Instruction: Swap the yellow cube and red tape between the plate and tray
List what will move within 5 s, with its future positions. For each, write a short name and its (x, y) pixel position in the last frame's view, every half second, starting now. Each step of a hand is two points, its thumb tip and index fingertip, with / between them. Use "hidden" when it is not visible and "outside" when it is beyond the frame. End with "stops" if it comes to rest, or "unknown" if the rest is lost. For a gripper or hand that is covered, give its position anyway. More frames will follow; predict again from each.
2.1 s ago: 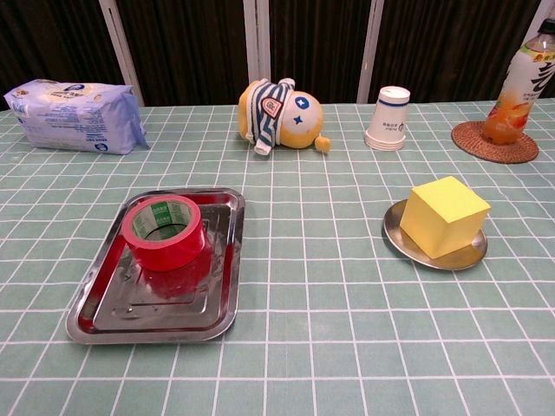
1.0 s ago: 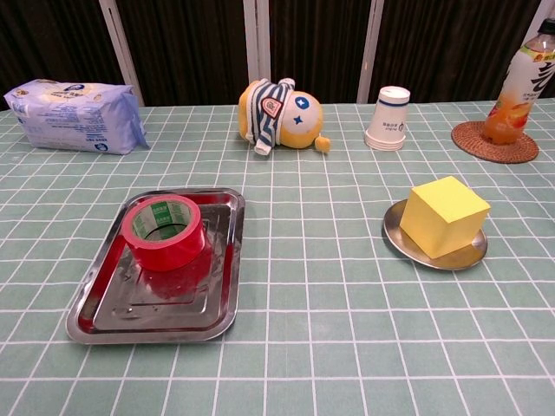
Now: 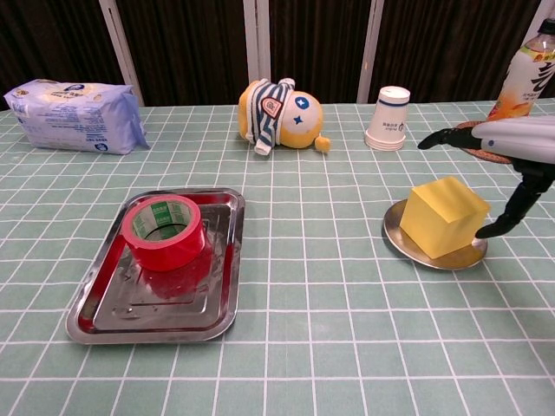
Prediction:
yellow cube: (444, 217) (444, 217) (437, 214) (389, 188) (336, 190) (321, 198) stops
left robot hand: outside outside outside outside outside outside outside (107, 228)/(159, 144) (125, 242)/(175, 165) (155, 265)/(203, 199) (163, 266)/(203, 210)
right robot hand: (477, 235)/(420, 146) (468, 242)/(415, 167) (453, 235)/(418, 179) (399, 206)/(374, 155) (342, 208)/(316, 149) (352, 205)/(315, 127) (497, 195)/(473, 114) outside outside outside outside

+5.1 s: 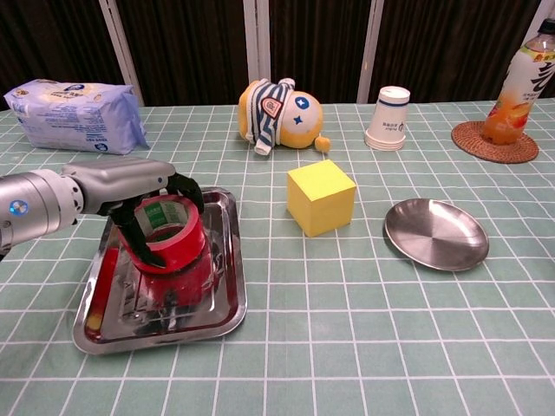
yellow cube: (321, 198) (321, 198) (321, 198) (321, 198) (321, 198) (321, 198) (321, 198) (321, 198) (319, 200) (312, 188) (243, 176)
red tape roll: (163, 234) (235, 209) (318, 253) (327, 268) (337, 272) stops
left robot hand: (163, 265)/(202, 211) (232, 246)/(278, 180) (318, 296)/(367, 229) (326, 307)/(372, 244) (325, 288)/(379, 217) (313, 247)/(356, 174) (298, 199)/(326, 128) (312, 216)/(336, 147) (327, 227)/(350, 167) (327, 212)/(346, 160) (254, 200)/(278, 153)

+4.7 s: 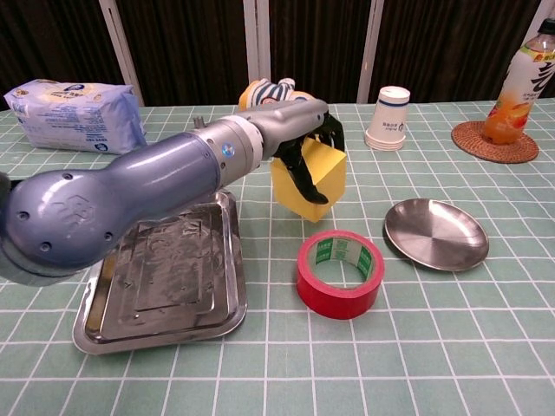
yellow cube: (309, 179) (198, 174) (150, 196) (155, 228) (160, 239) stops
red tape roll: (340, 274) (340, 274) (340, 274) (340, 274) (340, 274) (340, 274) (340, 274) (340, 274) (340, 274) (344, 269) (362, 240)
left robot hand: (326, 201)/(342, 152) (205, 199)/(236, 154) (150, 221)/(187, 179) (153, 253)/(198, 204) (131, 254)/(183, 190) (16, 173)/(54, 62) outside outside outside outside outside
right robot hand: outside outside outside outside outside outside (477, 312)/(393, 194) (364, 312)/(294, 208) (349, 313)/(284, 219) (347, 303)/(292, 225) (363, 271)/(319, 207)

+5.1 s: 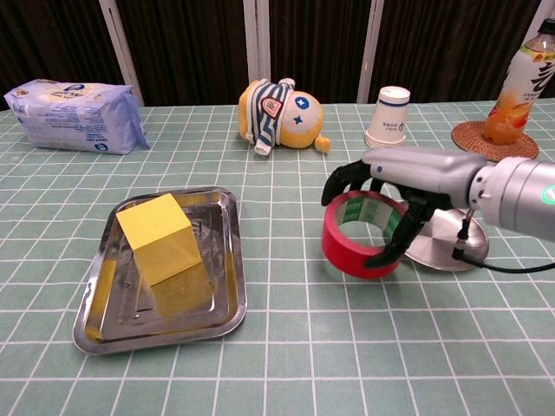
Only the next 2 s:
red tape roll: (365, 234) (418, 206) (436, 214) (442, 221) (444, 224)
right robot hand: (366, 264)/(324, 203) (417, 230)/(381, 176) (441, 236)/(400, 180) (462, 245)/(409, 173) outside

